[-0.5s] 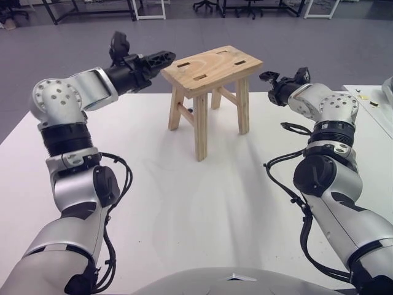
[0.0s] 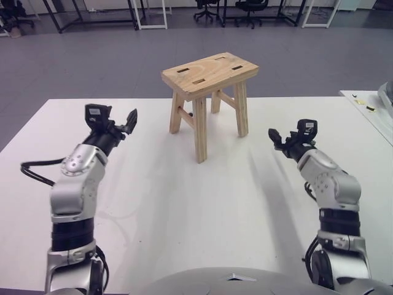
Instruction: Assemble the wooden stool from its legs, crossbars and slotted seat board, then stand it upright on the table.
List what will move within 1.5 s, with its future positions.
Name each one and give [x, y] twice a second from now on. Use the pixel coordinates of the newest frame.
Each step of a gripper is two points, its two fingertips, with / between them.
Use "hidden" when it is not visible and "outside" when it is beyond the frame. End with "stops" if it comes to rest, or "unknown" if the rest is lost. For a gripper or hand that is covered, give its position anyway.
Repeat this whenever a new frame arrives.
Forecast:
left gripper: [111, 106]/[136, 109] [122, 117]/[146, 117] [124, 116]/[148, 116] [125, 116]/[150, 116]
right gripper: [270, 129]/[293, 132] [262, 128]/[286, 129] [252, 130]/[276, 132] [246, 132]/[270, 133]

